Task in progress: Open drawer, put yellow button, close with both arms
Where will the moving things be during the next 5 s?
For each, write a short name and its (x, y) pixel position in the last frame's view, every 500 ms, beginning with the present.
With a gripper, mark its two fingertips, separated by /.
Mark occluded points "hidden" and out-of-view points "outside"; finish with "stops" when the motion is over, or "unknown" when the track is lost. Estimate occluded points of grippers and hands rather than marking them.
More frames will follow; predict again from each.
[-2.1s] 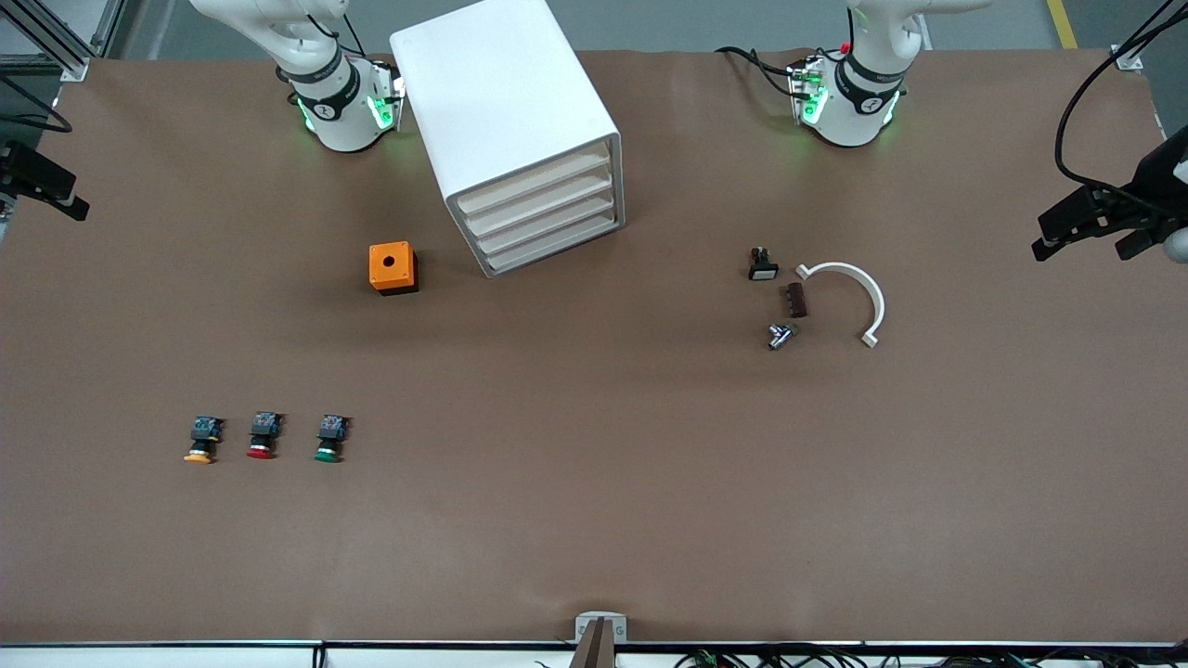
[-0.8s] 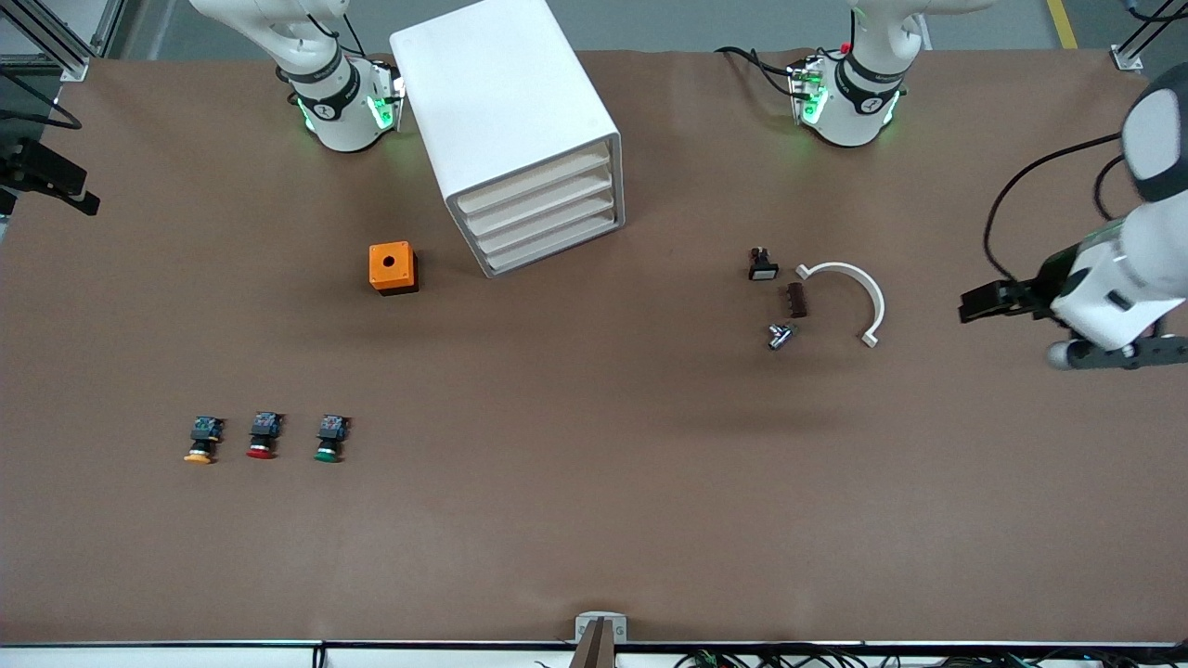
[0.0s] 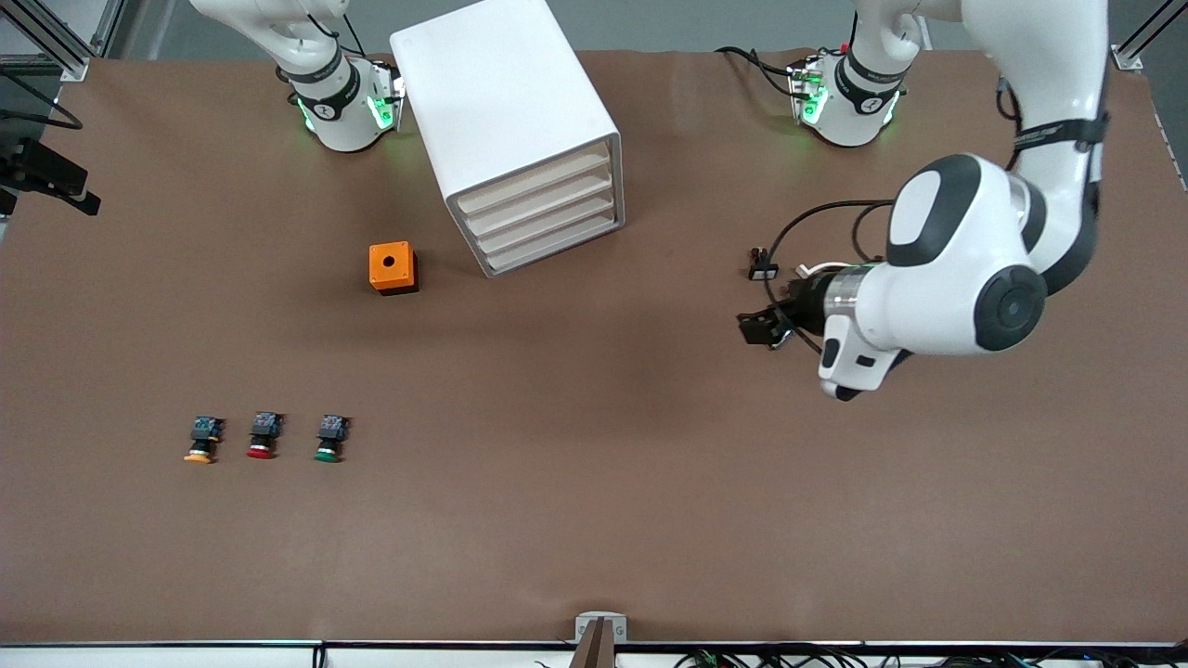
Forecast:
white top drawer: (512, 122) (512, 122) (512, 122) (512, 122) (512, 122) (512, 122) (512, 122) (513, 124) (525, 152) (541, 184) (548, 200)
robot's left gripper: (742, 321)/(790, 288) (649, 289)/(675, 235) (622, 248)/(636, 201) (607, 232)/(612, 203) (577, 197)/(580, 175) (564, 186)/(564, 169) (558, 170)/(557, 163) (558, 170)/(558, 164) (572, 193)/(572, 188) (593, 228)/(593, 223) (602, 244)/(602, 234)

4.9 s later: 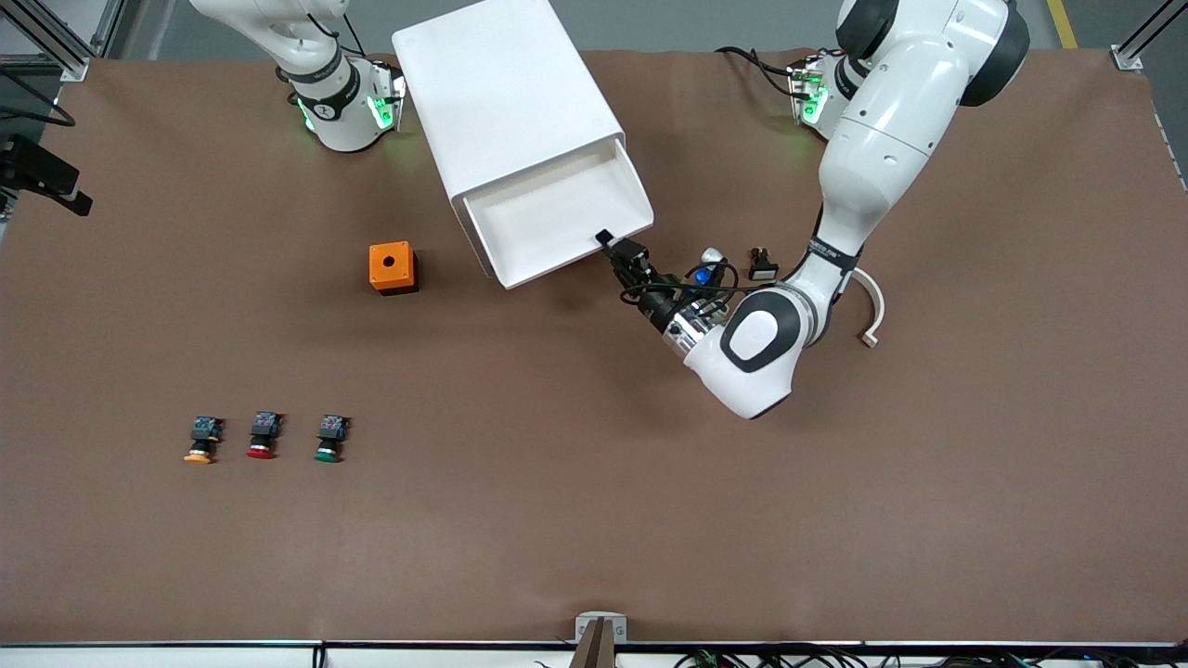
robot's left gripper: (599, 239)/(599, 233) (616, 275)/(627, 241) (639, 315)/(672, 271) (666, 368)/(701, 326) (667, 394)/(707, 356) (664, 398)/(706, 362) (661, 391)/(706, 356) (656, 384)/(702, 349) (658, 383)/(703, 348) (672, 371)/(718, 337) (668, 359)/(716, 327)
robot's right gripper: (7, 207)/(86, 209) (9, 205)/(88, 206) (10, 206)/(89, 208) (19, 216)/(96, 218) (44, 250)/(114, 254) (62, 277)/(128, 282) (64, 305)/(129, 311) (102, 359)/(160, 366) (112, 396)/(168, 402) (134, 420)/(186, 424) (167, 429)/(214, 429)

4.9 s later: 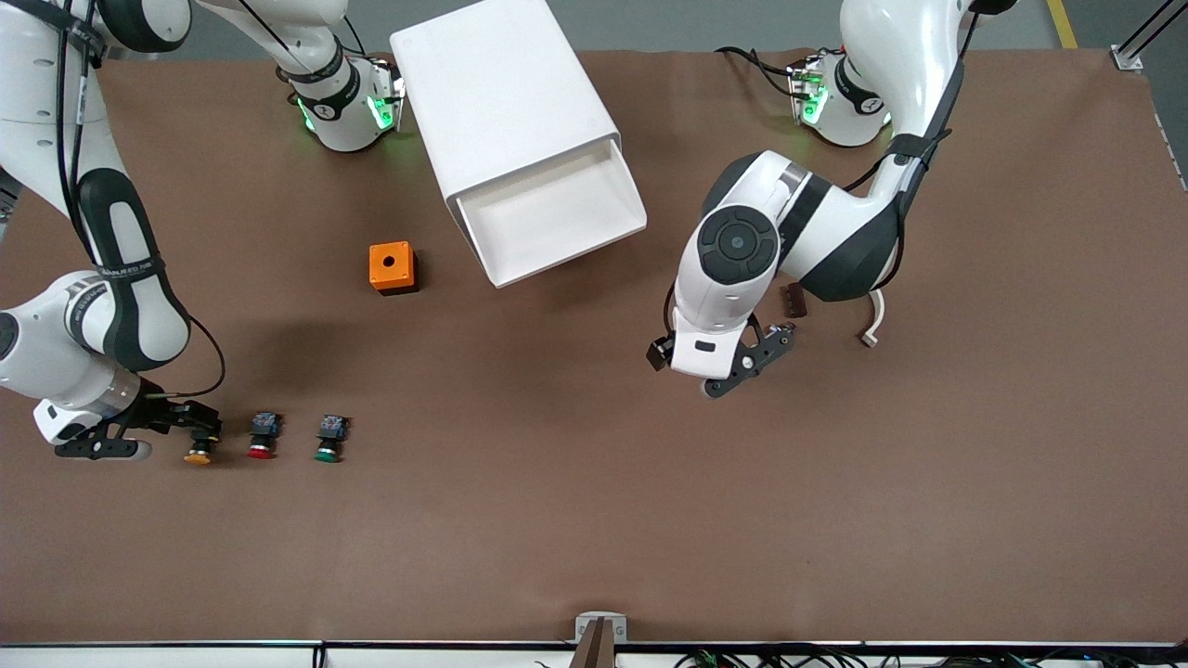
yellow push button: (202, 440) (202, 440) (202, 440) (202, 440) (202, 440) (202, 440) (202, 440) (202, 439) (192, 428) (165, 383) (137, 338)
robot's right gripper: (166, 428)/(213, 428) (178, 429)/(225, 429) (177, 426)/(223, 427) (174, 424)/(221, 427) (179, 426)/(226, 429) (183, 427)/(229, 430) (195, 425)/(227, 428) (201, 426)/(221, 428) (195, 419)/(216, 422) (165, 383)/(186, 390) (150, 311)/(173, 323)

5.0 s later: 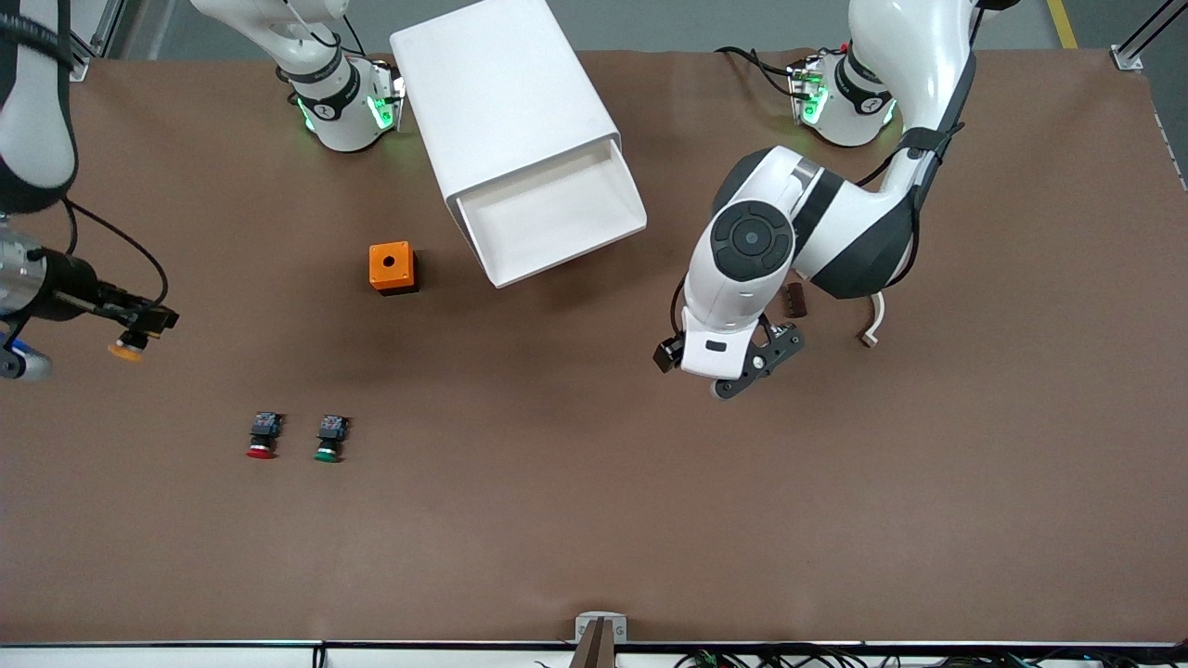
yellow push button: (136, 336) (190, 297) (266, 274) (362, 248) (433, 236) (502, 217) (547, 207) (568, 201) (576, 195) (579, 198) (583, 203)
robot's right gripper: (151, 309)/(173, 320) (211, 268)/(232, 285) (286, 248)/(304, 268) (382, 225)/(399, 246) (448, 219)/(463, 240) (518, 198)/(531, 219) (563, 189)/(575, 210) (579, 183)/(590, 203) (586, 180)/(597, 199) stops

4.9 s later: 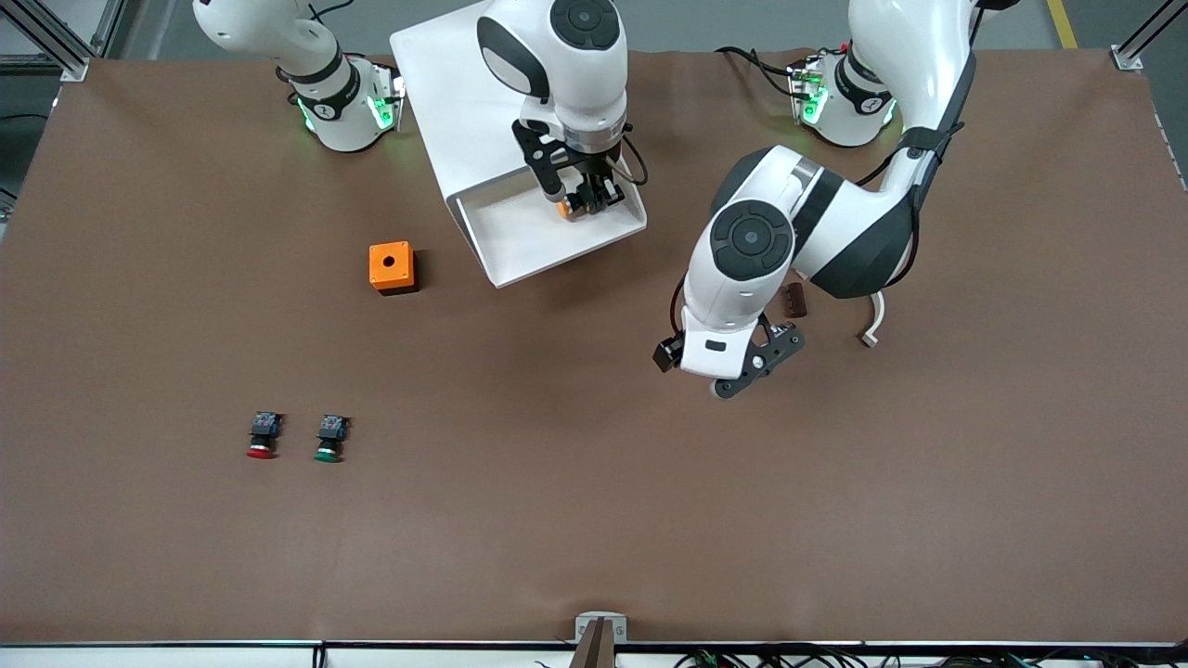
robot's left gripper: (674, 361)/(722, 327) (674, 361)/(722, 327) (674, 361)/(722, 327) (674, 361)/(722, 327) (674, 361)/(722, 327) (669, 357)/(718, 325) (646, 340)/(696, 311) (619, 319)/(671, 294) (578, 301)/(630, 282) (548, 280)/(601, 263) (541, 268)/(592, 250)
robot's right gripper: (590, 185)/(601, 204) (592, 185)/(603, 204) (592, 181)/(610, 214) (587, 178)/(612, 221) (564, 174)/(594, 218) (516, 181)/(552, 227) (398, 196)/(447, 239) (274, 224)/(330, 259) (162, 239)/(220, 265) (119, 249)/(183, 263) (105, 255)/(173, 259)

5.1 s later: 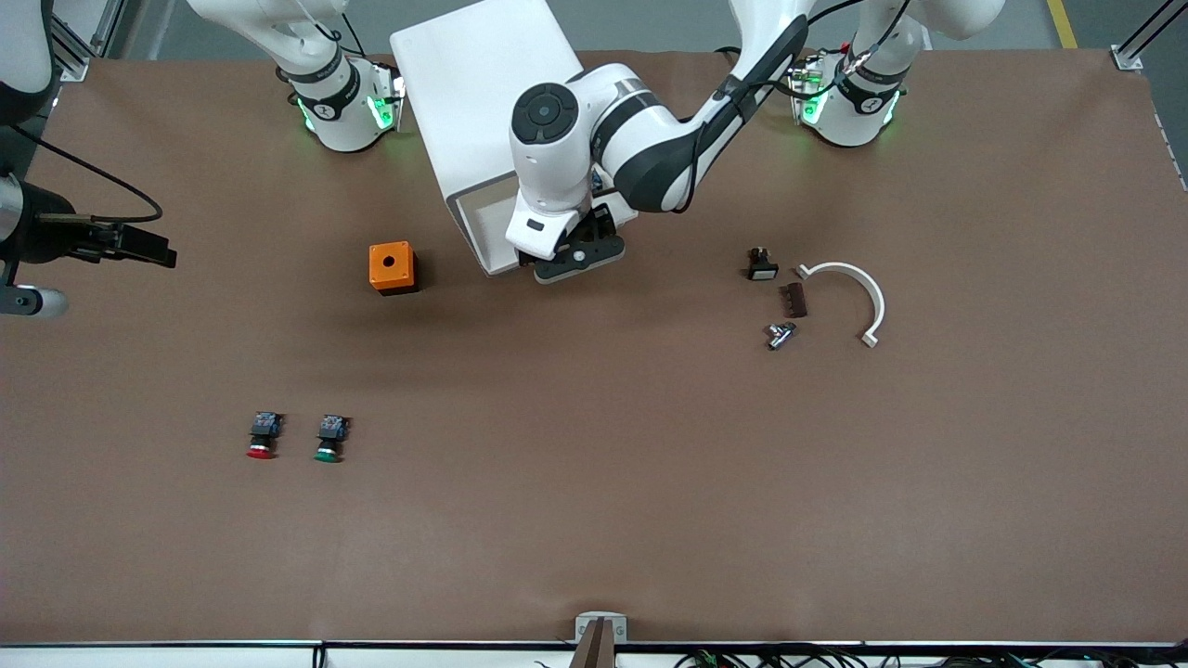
white top drawer: (537, 186) (525, 163) (516, 139) (513, 127) stops
robot's left gripper: (540, 264)/(591, 247) (529, 247)/(579, 229) (519, 227)/(566, 206) (512, 213)/(557, 189) (514, 214)/(557, 189) (536, 255)/(582, 230) (599, 302)/(649, 273) (775, 257)/(839, 239) (918, 229)/(983, 219) (968, 228)/(1036, 219) (967, 240)/(1031, 232)
robot's right gripper: (103, 255)/(172, 259) (101, 257)/(172, 259) (57, 260)/(131, 261) (33, 245)/(108, 242) (26, 231)/(102, 227) (23, 213)/(100, 209) (18, 205)/(96, 201) (19, 196)/(98, 192) (28, 188)/(106, 185) (26, 187)/(103, 185) (16, 187)/(93, 185)

